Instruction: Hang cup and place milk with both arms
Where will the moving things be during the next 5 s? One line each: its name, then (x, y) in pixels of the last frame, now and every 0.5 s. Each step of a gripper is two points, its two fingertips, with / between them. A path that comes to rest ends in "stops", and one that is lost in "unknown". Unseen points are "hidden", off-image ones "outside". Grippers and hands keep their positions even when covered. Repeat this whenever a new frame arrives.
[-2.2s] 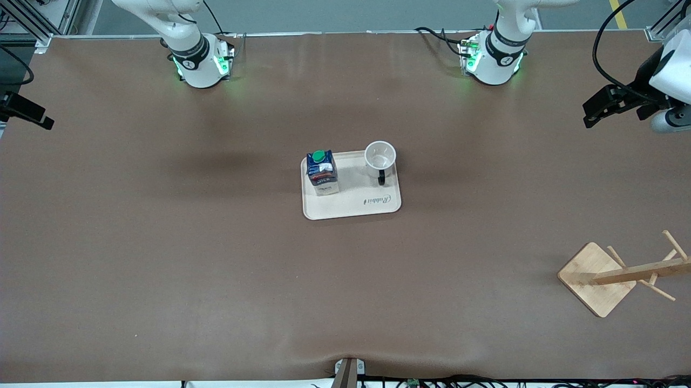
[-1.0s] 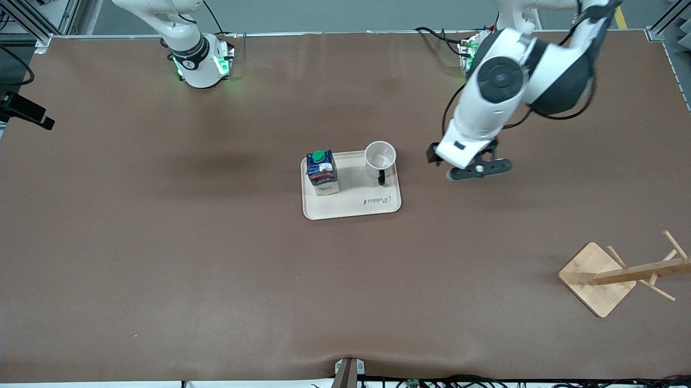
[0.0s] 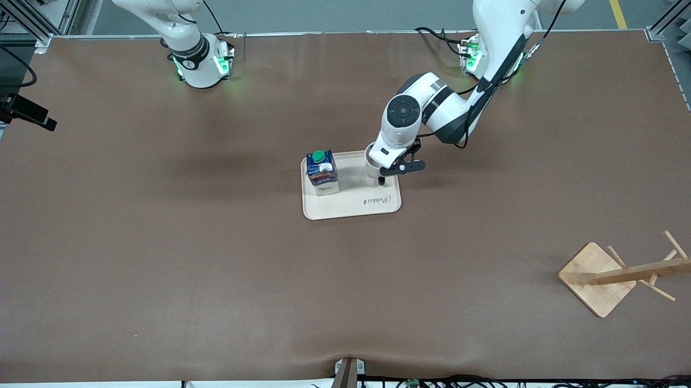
white smiley mug: (380, 162) (378, 163) (411, 172) (496, 179) (594, 184) (623, 190) (652, 196) (657, 205) (658, 210) (661, 217) (655, 233)
robot's left gripper: (383, 156)/(403, 153) (389, 158)/(391, 157) (423, 166)/(424, 165) (514, 183)/(517, 182) (617, 185)/(620, 185) (664, 180)/(667, 181) (682, 201)/(685, 202) (685, 212)/(688, 213) (683, 218)/(686, 219) (686, 223)/(689, 224) (686, 229)/(688, 230)
robot's right gripper: (13, 120)/(54, 127) (20, 124)/(59, 131) (33, 130)/(70, 134) (95, 157)/(126, 156) (147, 173)/(179, 167) (238, 168)/(271, 166) (281, 174)/(313, 171) (297, 172)/(328, 170) (300, 171)/(331, 171) (304, 171)/(335, 170) (313, 167)/(343, 166)

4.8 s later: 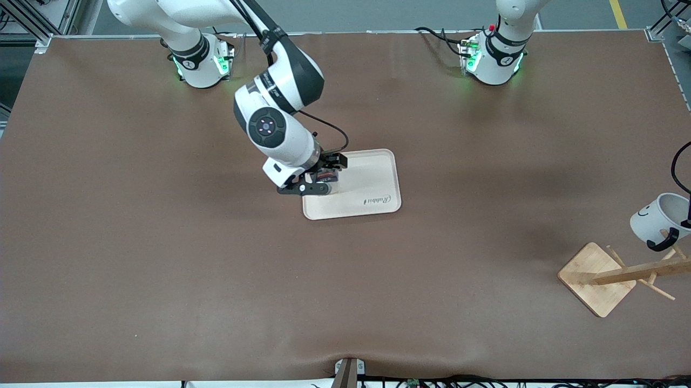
white smiley mug: (661, 221) (645, 252) (649, 245) (648, 247) (645, 253) (645, 253) (647, 249) stops
blue and white milk carton: (324, 172) (324, 169) (309, 161) (272, 165) (215, 181) (159, 192) (141, 196) (123, 199) stops
robot's left gripper: (686, 227)/(688, 228) (668, 230)/(689, 236) (638, 207)/(679, 206) (634, 186)/(677, 178) (631, 166)/(677, 159) (616, 146)/(664, 140) (611, 120)/(659, 113) (600, 120)/(646, 115) (595, 117)/(641, 113) (581, 122)/(628, 120) (596, 131)/(644, 127)
robot's right gripper: (308, 168)/(339, 168) (309, 168)/(338, 172) (298, 159)/(322, 164) (254, 165)/(276, 173) (194, 177)/(215, 189) (132, 191)/(154, 198) (85, 197)/(106, 203) (99, 199)/(118, 204) (98, 199)/(120, 203) (94, 199)/(123, 202) (89, 201)/(118, 204)

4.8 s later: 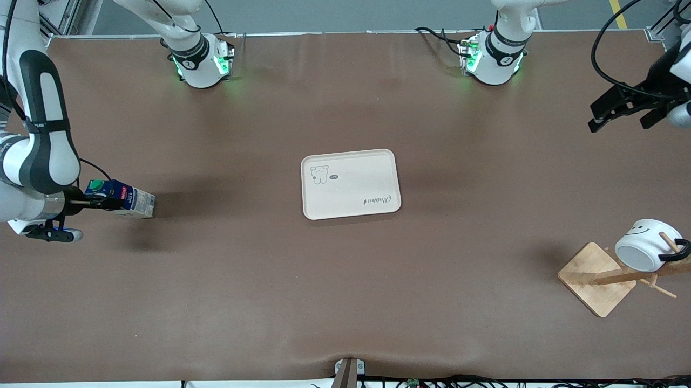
robot's left gripper: (593, 128)/(641, 125) (595, 133)/(643, 130) (598, 148)/(646, 145) (602, 148)/(650, 145) (604, 148)/(653, 145) (602, 148)/(651, 145) (594, 146)/(640, 145) (598, 148)/(649, 145) (590, 130)/(640, 126) (582, 121)/(630, 116) (597, 120)/(645, 114)
robot's right gripper: (92, 199)/(121, 202) (79, 202)/(109, 205) (37, 215)/(73, 217) (7, 220)/(49, 221) (8, 216)/(51, 217) outside/(26, 169) outside/(34, 150) outside/(10, 133) outside/(23, 134) stops

